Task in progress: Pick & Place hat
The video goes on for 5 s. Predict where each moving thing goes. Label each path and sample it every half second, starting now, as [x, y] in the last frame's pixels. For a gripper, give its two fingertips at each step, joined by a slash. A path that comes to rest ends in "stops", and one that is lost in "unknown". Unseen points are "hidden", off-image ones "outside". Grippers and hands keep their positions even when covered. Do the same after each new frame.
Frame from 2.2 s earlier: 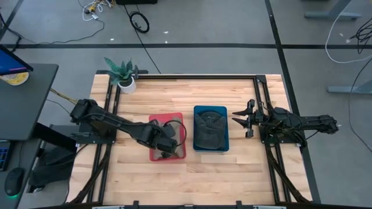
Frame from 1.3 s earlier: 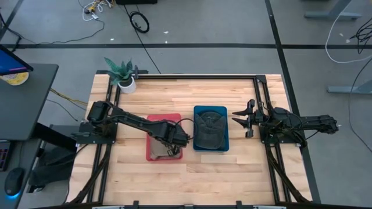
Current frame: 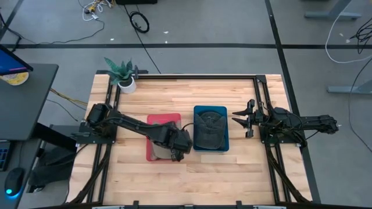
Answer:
robot's left gripper: [178, 138]/[179, 145] [180, 139]/[180, 146] [176, 136]/[175, 143] [166, 128]/[166, 135] [160, 125]/[160, 132] [153, 126]/[152, 132] [149, 124]/[149, 130] [146, 122]/[145, 129] stops

